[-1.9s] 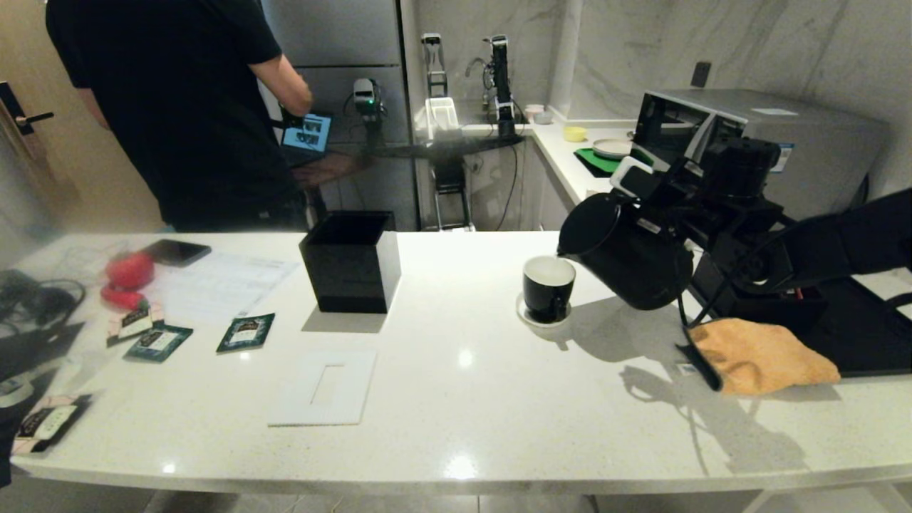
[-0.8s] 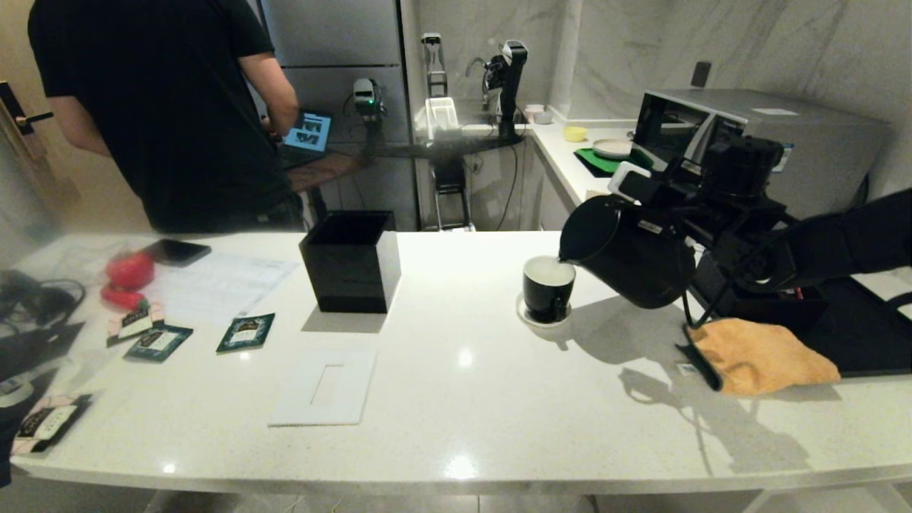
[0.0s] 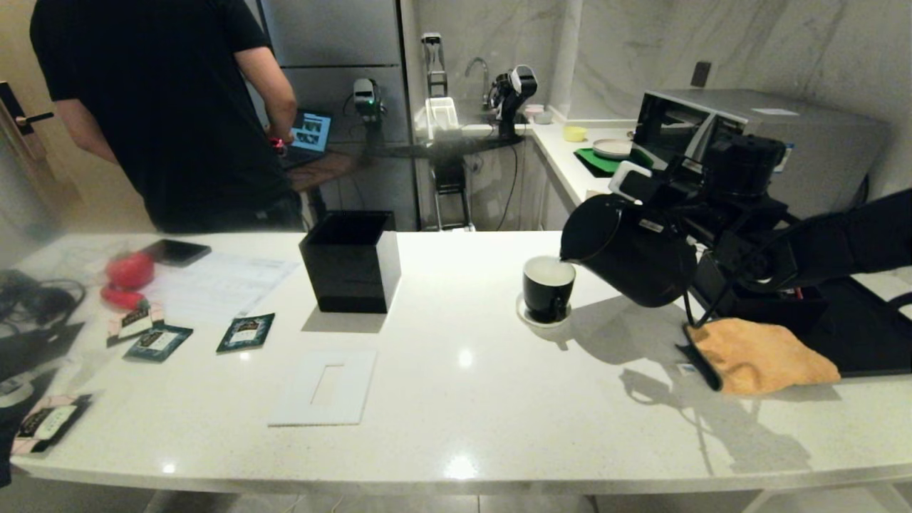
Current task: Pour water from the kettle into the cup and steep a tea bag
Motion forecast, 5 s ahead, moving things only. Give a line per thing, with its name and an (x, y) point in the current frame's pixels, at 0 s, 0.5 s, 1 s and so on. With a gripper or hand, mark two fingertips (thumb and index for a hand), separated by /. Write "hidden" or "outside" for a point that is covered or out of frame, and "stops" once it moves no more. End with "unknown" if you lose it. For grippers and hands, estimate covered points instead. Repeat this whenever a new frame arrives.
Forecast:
black electric kettle: (636, 247) (636, 247) (637, 247) (636, 243) (634, 241) (655, 239) (695, 236) (745, 221) (803, 213) (872, 230) (896, 267)
hand on the right: (276, 140)/(288, 143) (279, 143)/(290, 144) (281, 145)/(292, 145) (281, 145)/(292, 145) (281, 145)/(292, 145) (281, 144)/(293, 144) (284, 148)/(297, 147) (290, 168)/(303, 168) (292, 189)/(304, 190) (285, 209)/(295, 211) (300, 223)/(310, 225)
robot's right gripper: (640, 179)/(648, 166) (639, 181)/(647, 169) (641, 179)/(650, 167) (648, 174)/(658, 161) (655, 175)/(667, 164) (687, 167)/(702, 156) (738, 177)/(756, 170) (796, 168)/(817, 164) (898, 172)/outside outside outside

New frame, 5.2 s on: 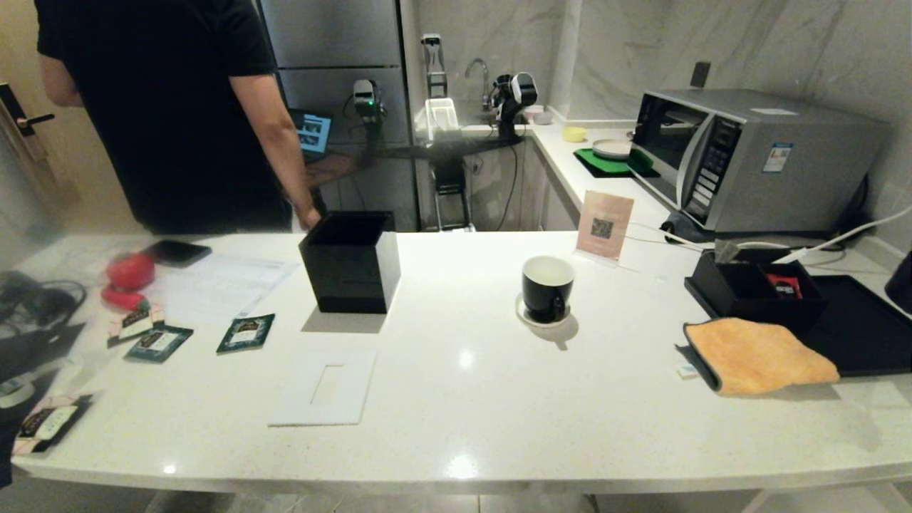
black electric kettle: (905, 282) (903, 283) (899, 274) (888, 264) (876, 263) (872, 269) stops
hand on the right: (306, 228)/(316, 231) (290, 231)/(303, 233) (263, 227)/(278, 230) (231, 228)/(247, 230) (217, 231)/(234, 232) stops

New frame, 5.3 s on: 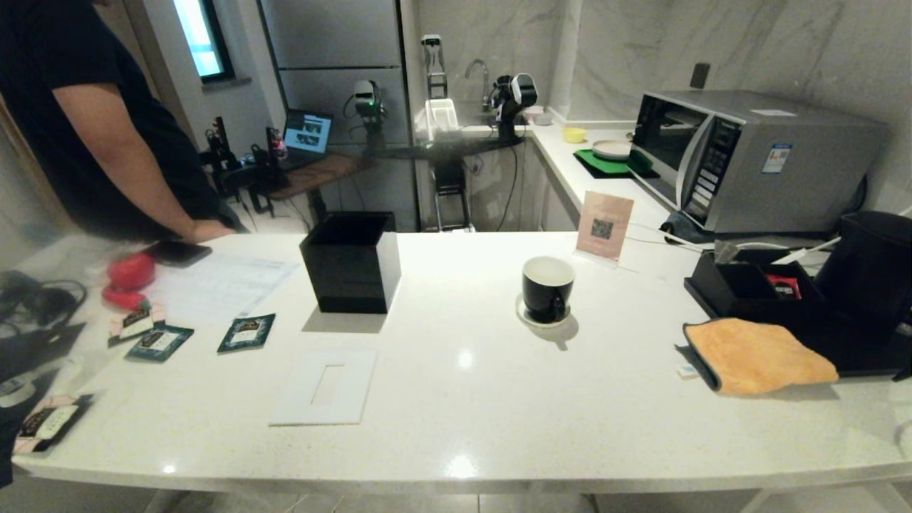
hand on the right: (217, 231)/(234, 232) (217, 231)/(234, 232) (217, 231)/(234, 232) (218, 231)/(235, 234) (219, 231)/(235, 234) (235, 231)/(248, 234) (237, 222)/(243, 229) (227, 206)/(224, 219) (232, 208)/(231, 222) (224, 228)/(242, 232) (224, 229)/(242, 232)

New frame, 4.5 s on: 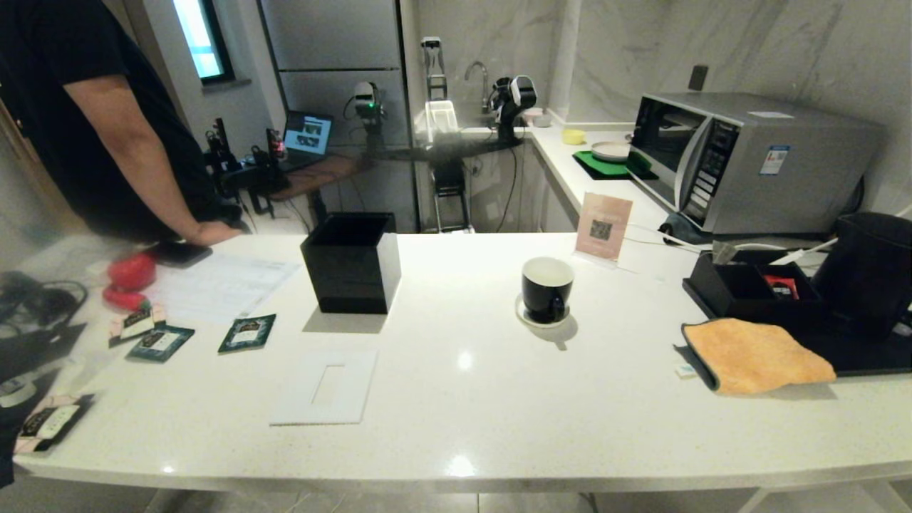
hand on the right: (224, 229)/(242, 232) (224, 229)/(242, 232) (224, 229)/(242, 232) (224, 229)/(242, 232) (224, 229)/(242, 232) (224, 229)/(242, 232) (229, 202)/(246, 205) (252, 109)/(262, 114) (294, 157)/(304, 162) (312, 172)/(322, 176) (284, 144)/(294, 145)
robot's right gripper: outside outside outside outside outside outside outside (845, 228)/(847, 228) (779, 213)/(781, 213) (763, 231)/(777, 231) (734, 235)/(779, 235)

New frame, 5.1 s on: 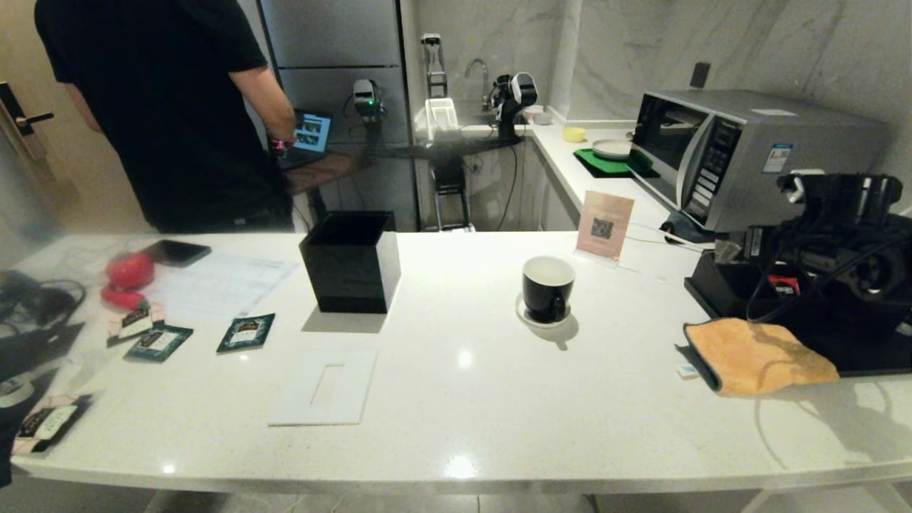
tea bag with string and tag: (727, 254) (727, 254) (725, 254) (723, 254) (722, 254) (724, 252) (731, 238) (738, 220) (744, 201) (727, 188) (696, 175)
hand on the right: (282, 143)/(292, 144) (282, 150)/(292, 153) (293, 127)/(303, 127) (304, 102)/(315, 98) (320, 95)/(331, 90) (333, 98)/(342, 93) (340, 100)/(348, 94) (345, 102)/(352, 95) (350, 105)/(357, 98) (354, 108)/(362, 103) (355, 109)/(363, 104)
robot's right gripper: (731, 236)/(778, 236) (715, 239)/(769, 239) (708, 244)/(765, 245) (708, 250)/(766, 251) (723, 249)/(751, 250) (737, 247)/(739, 247) (743, 236)/(745, 236) (754, 213)/(756, 213) (757, 188)/(759, 188) (739, 180)/(742, 180) (707, 162)/(709, 162)

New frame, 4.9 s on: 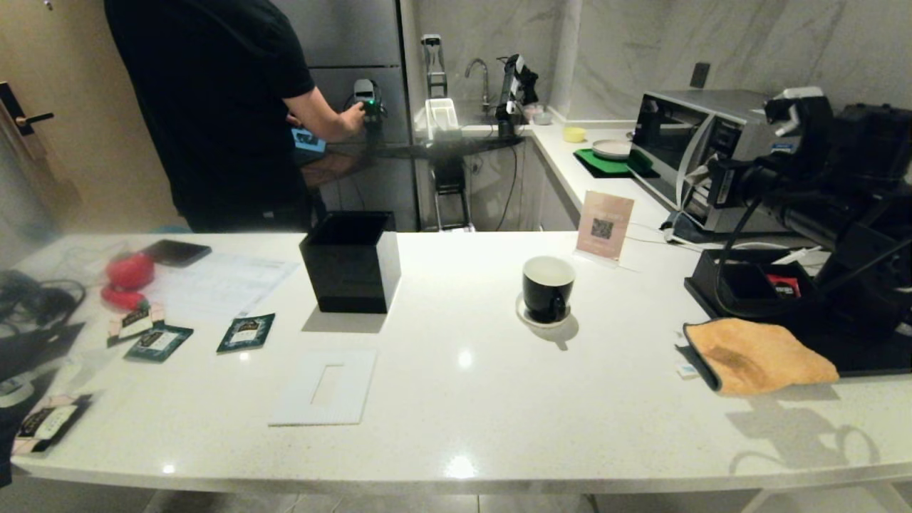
tea bag with string and tag: (700, 177) (674, 167) (643, 170) (615, 176) (588, 213) (567, 241) (548, 253) (542, 255) (542, 251) (527, 220) (508, 193)
hand on the right: (355, 110)/(363, 104) (352, 106)/(360, 100) (338, 102)/(345, 95) (326, 103)/(333, 98) (328, 124)/(336, 124) (339, 144)/(349, 149) (343, 142)/(353, 144) (345, 134)/(355, 135) (329, 104)/(338, 101) (325, 103)/(335, 99) (332, 109)/(343, 107)
robot's left gripper: outside outside outside outside outside outside outside outside outside (55, 443)/(57, 443) (169, 347)/(170, 348)
robot's right gripper: (712, 165)/(714, 165) (688, 148)/(690, 148) (653, 161)/(655, 161) (626, 156)/(629, 156) (601, 191)/(604, 190) (581, 220)/(584, 219) (555, 232)/(558, 231) (550, 234)/(553, 233) (550, 229)/(553, 228) (538, 199)/(541, 198) (523, 164)/(526, 163)

